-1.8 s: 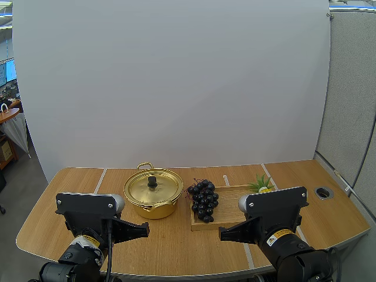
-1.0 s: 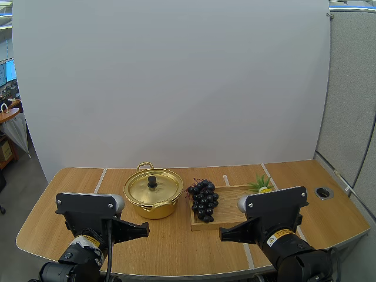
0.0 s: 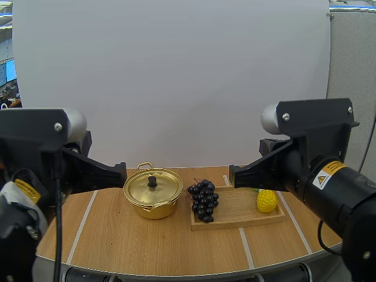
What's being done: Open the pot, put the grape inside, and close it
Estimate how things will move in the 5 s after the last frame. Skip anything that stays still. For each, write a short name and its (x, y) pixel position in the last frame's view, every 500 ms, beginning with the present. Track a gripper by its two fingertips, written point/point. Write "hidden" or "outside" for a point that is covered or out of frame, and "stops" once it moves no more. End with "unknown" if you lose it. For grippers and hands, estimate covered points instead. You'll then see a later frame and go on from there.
robot's left gripper: (93, 146)/(93, 146) (94, 133)/(94, 133) (111, 143)/(111, 143) (105, 152)/(128, 153) (113, 146)/(140, 159) (132, 160)/(151, 172) (143, 169)/(161, 180) (146, 174)/(163, 184) (148, 176)/(165, 185) (148, 177)/(165, 187) (153, 181)/(159, 184)
robot's right gripper: (261, 149)/(261, 149) (257, 140)/(257, 140) (244, 153)/(244, 153) (230, 164)/(252, 163) (225, 164)/(256, 163) stops

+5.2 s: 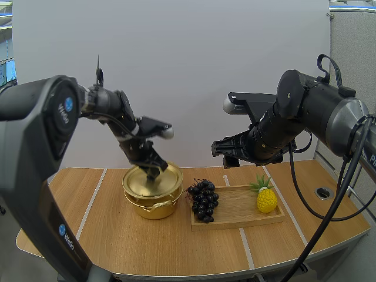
gold pot lid with black knob: (153, 180) (147, 102) (130, 29) hidden hidden hidden hidden hidden hidden hidden hidden
robot's left gripper: (153, 170)/(159, 174) (145, 94)/(153, 98) (127, 19)/(137, 24) outside outside stops
robot's right gripper: (225, 164)/(256, 163) (225, 162)/(256, 161) (215, 157)/(246, 159) (200, 165)/(228, 168) (192, 165)/(219, 169) (187, 177)/(215, 179) (192, 186)/(218, 187) (192, 191)/(218, 192) (191, 195)/(216, 196) (190, 199)/(215, 199) (200, 189)/(207, 189)

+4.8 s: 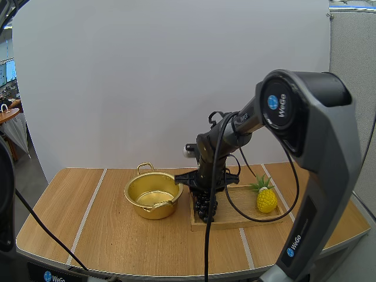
bunch of dark grapes: (205, 202) (205, 202) (208, 199) (219, 185) (230, 171) (214, 170) (192, 173) (177, 178) (165, 183) (160, 192) (161, 193)
robot's right gripper: (195, 195)/(211, 195) (202, 190)/(209, 190) (203, 191)/(210, 191) (214, 162)/(221, 162) (228, 149)/(235, 150) (224, 137)/(231, 138) (184, 158)/(190, 157) (173, 156)/(178, 155) (156, 177)/(161, 175) (149, 192)/(153, 190) (145, 197)/(166, 189)

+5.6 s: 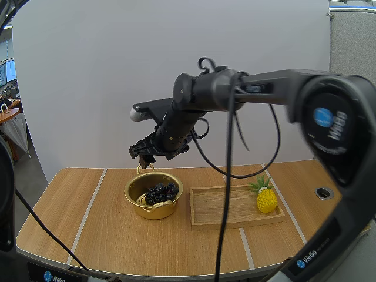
robot's right gripper: (143, 166)/(167, 158) (159, 167)/(187, 156) (171, 182)/(200, 168) (188, 182)/(188, 182) (182, 185)/(182, 185) (174, 187)/(174, 187) (171, 194)/(171, 194) (166, 191)/(166, 191) (163, 194)/(163, 194) (158, 184)/(158, 184) (159, 173)/(159, 173)

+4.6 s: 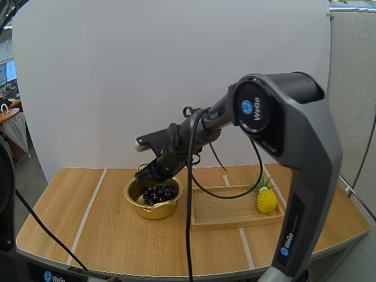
gold pot lid with black knob: hidden hidden hidden hidden hidden hidden hidden hidden hidden (142, 82) (147, 140)
robot's left gripper: outside outside outside outside outside outside outside outside outside (122, 15)/(132, 20) (146, 129)/(152, 135)
robot's right gripper: (158, 180)/(158, 180) (162, 178)/(162, 178) (167, 194)/(167, 194) (164, 197)/(164, 197) (158, 188)/(158, 188) (156, 174)/(156, 174) (165, 159)/(165, 159) (206, 168)/(206, 168) (234, 187)/(234, 187) (237, 190)/(237, 190) (243, 192)/(243, 192)

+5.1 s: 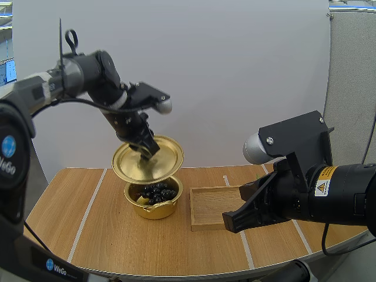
gold pot lid with black knob: (148, 160) (152, 178) (154, 186) stops
robot's left gripper: (147, 148)/(153, 154) (153, 170)/(158, 175) (156, 181)/(161, 186) (157, 182)/(161, 187) (157, 183)/(162, 187) (153, 174)/(165, 186) (140, 102)/(157, 126) (135, 91)/(154, 117) (136, 93)/(154, 118) (125, 78)/(151, 104) (101, 59)/(141, 85)

